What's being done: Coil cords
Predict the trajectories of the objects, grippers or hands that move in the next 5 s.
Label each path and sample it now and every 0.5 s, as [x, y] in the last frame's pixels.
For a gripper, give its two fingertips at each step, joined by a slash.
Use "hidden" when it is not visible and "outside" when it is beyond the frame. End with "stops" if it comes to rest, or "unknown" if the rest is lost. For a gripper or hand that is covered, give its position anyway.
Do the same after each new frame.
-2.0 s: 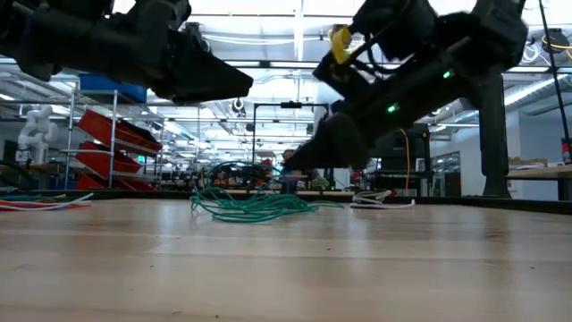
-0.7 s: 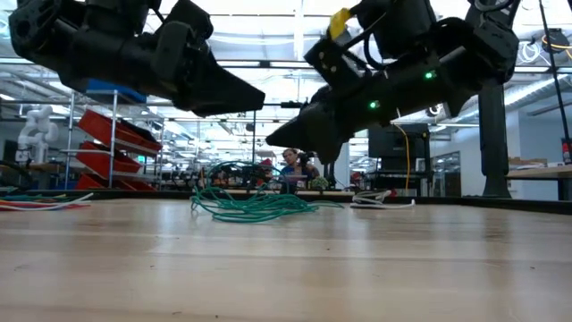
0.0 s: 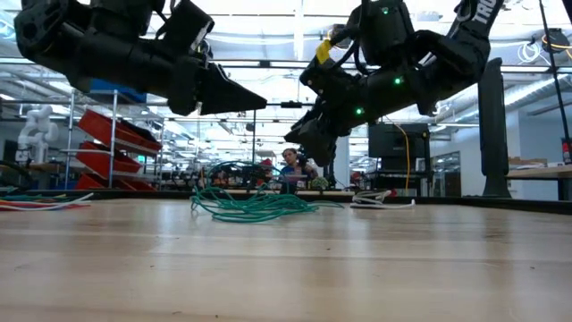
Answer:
black spool: [288, 191] [288, 191] [288, 191] [288, 191] [288, 191] [288, 191] [288, 191] [294, 182] [309, 184] [316, 191] [315, 192]
robot's left gripper: [264, 101]/[265, 105] [264, 106]/[268, 111] [264, 109]/[269, 113] [265, 107]/[270, 111] [264, 109]/[269, 112] [264, 108]/[269, 112] [265, 108]/[270, 111] [265, 108]/[270, 111] [264, 113]/[269, 115] stops
robot's right gripper: [289, 137]/[294, 129] [295, 143]/[300, 140] [302, 152]/[302, 147] [295, 170]/[295, 164] [297, 188]/[297, 182] [294, 185]/[295, 180] [291, 187]/[291, 186] [297, 166]/[297, 166] [311, 156]/[311, 156] [330, 157]/[330, 157] [330, 159]/[329, 156]

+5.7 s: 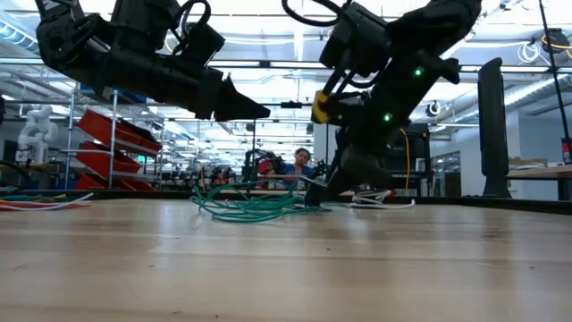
black spool: [315, 193] [314, 193] [314, 192] [310, 180] [304, 159] [297, 138] [300, 132] [304, 119] [304, 117] [304, 116] [307, 113]
robot's left gripper: [265, 113]/[269, 115] [265, 113]/[269, 115] [265, 113]/[269, 115] [265, 113]/[269, 115] [272, 107]/[270, 107] [277, 105]/[270, 102] [290, 121]/[285, 120] [289, 118]/[288, 118] [289, 119]/[288, 119] [289, 114]/[289, 114] [289, 108]/[289, 108]
robot's right gripper: [329, 192]/[330, 181] [320, 190]/[321, 179] [320, 190]/[321, 184] [320, 181]/[320, 181] [320, 151]/[320, 151] [309, 122]/[309, 122] [303, 109]/[303, 109] [307, 98]/[307, 98] [319, 105]/[319, 104] [332, 117]/[330, 115] [329, 118]/[329, 118]

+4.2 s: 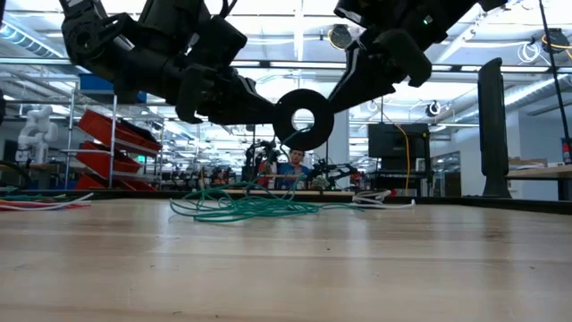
black spool: [303, 120] [305, 113] [308, 114] [313, 77] [314, 52] [314, 35] [314, 18] [314, 11] [314, 11] [314, 11] [310, 32]
robot's left gripper: [289, 119]/[288, 119] [289, 110]/[289, 110] [290, 111]/[289, 112] [292, 90]/[291, 92] [288, 99]/[287, 99] [274, 106]/[279, 111] [274, 122]/[281, 127] [270, 109]/[277, 115] [269, 111]/[275, 117] [271, 115]/[271, 116] [300, 100]/[300, 100]
robot's right gripper: [328, 112]/[327, 110] [331, 117]/[329, 116] [328, 118]/[328, 118] [331, 97]/[331, 97] [341, 43]/[341, 43] [336, 28]/[336, 28] [334, 22]/[334, 22] [334, 23]/[334, 23] [334, 23]/[334, 23] [334, 23]/[334, 23] [328, 30]/[328, 30]

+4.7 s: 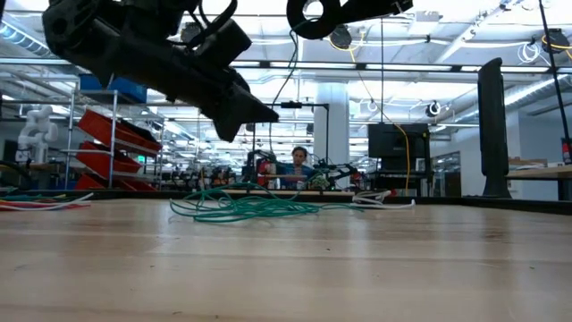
black spool: [314, 11] [308, 47] [306, 81] [322, 102] [320, 85] [312, 60] [307, 45] [317, 31] stops
robot's left gripper: [277, 116]/[277, 116] [307, 92]/[307, 92] [311, 82]/[311, 82] [299, 60]/[299, 60] [284, 98]/[284, 98] [305, 90]/[305, 90] [301, 94]/[305, 95] [296, 114]/[299, 114] [299, 110]/[303, 105] [310, 119]/[314, 112] [311, 123]/[315, 118]
robot's right gripper: [334, 23]/[334, 23] [324, 46]/[324, 46] [324, 81]/[324, 81] [343, 101]/[343, 101] [341, 91]/[341, 91] [336, 65]/[336, 65] [326, 51]/[326, 51] [338, 38]/[338, 38] stops

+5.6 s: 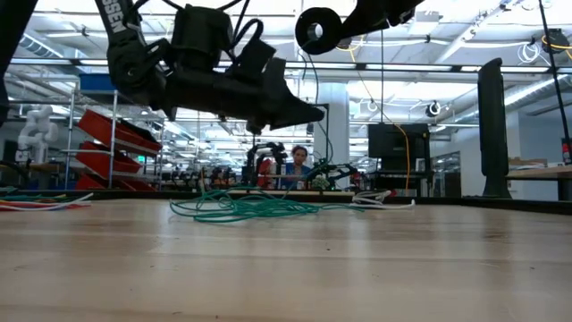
black spool: [318, 31] [319, 34] [315, 37] [318, 41] [327, 47] [328, 51] [329, 51] [333, 65] [340, 87] [346, 98] [349, 103]
robot's left gripper: [323, 115]/[323, 115] [343, 91]/[343, 91] [359, 97]/[359, 97] [358, 94]/[358, 94] [357, 83]/[357, 83] [352, 97]/[352, 97] [350, 99]/[350, 99] [350, 87]/[350, 87] [350, 85]/[350, 85] [342, 75]/[342, 75] [315, 80]/[315, 80]
robot's right gripper: [338, 37]/[338, 37] [338, 40]/[338, 40] [331, 45]/[331, 45] [332, 55]/[332, 55] [341, 76]/[341, 76] [339, 70]/[339, 70] [342, 72]/[342, 72] [347, 83]/[347, 83] [355, 105]/[355, 105] [361, 114]/[361, 114] [367, 118]/[367, 118]

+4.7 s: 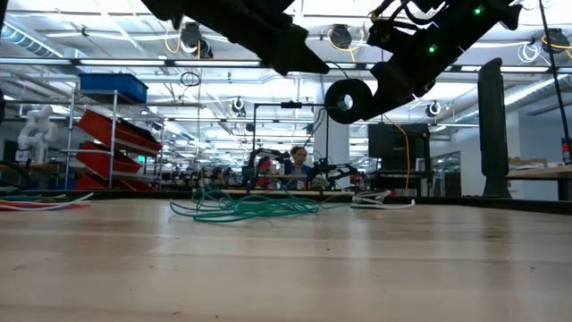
black spool: [348, 101] [349, 105] [342, 91] [328, 80] [323, 74] [319, 64] [317, 53] [319, 57] [323, 63] stops
robot's left gripper: [328, 69]/[328, 69] [311, 79]/[311, 79] [307, 103]/[307, 103] [308, 105]/[308, 105] [312, 102]/[314, 101] [310, 104]/[314, 103] [294, 110]/[298, 108] [290, 115]/[295, 114] [287, 117]/[292, 116] [282, 127]/[288, 126] [285, 126]/[285, 126]
robot's right gripper: [365, 118]/[365, 118] [369, 118]/[369, 118] [362, 105]/[362, 105] [350, 88]/[350, 88] [343, 80]/[343, 80] [340, 72]/[340, 72] [337, 64]/[337, 64] [335, 58]/[335, 58] [341, 69]/[341, 69] stops

